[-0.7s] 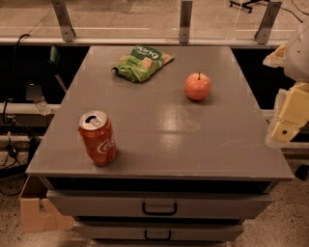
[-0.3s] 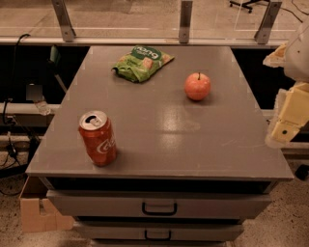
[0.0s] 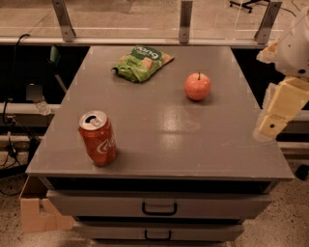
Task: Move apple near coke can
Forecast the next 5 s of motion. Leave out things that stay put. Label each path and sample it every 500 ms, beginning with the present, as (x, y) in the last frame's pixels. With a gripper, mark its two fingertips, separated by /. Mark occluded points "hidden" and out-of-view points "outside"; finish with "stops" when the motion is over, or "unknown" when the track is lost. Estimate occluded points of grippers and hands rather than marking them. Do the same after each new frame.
red apple: (197, 87) (197, 87) (197, 87) (197, 86) (197, 86) (197, 83) (197, 77) (192, 76) (170, 92) (150, 109) (139, 116)
robot gripper with yellow fingers: (261, 138)/(258, 58) (220, 122)/(232, 57) (202, 113)/(215, 62) (195, 107)/(203, 70) (188, 101)/(191, 79) (189, 98)/(190, 79) (190, 93)/(192, 73) (186, 92)/(188, 72) (168, 109)/(166, 86) (150, 126)/(144, 100) (142, 134)/(132, 106)

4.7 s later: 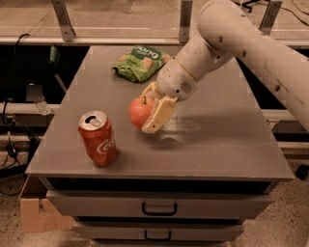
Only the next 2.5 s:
red apple: (144, 112) (137, 117) (129, 122) (127, 126) (130, 129) (130, 129)
robot gripper with yellow fingers: (146, 131)/(138, 103) (140, 136)/(129, 107) (134, 142)/(120, 112) (131, 148)/(114, 114) (141, 146)/(118, 101) (148, 140)/(123, 90)

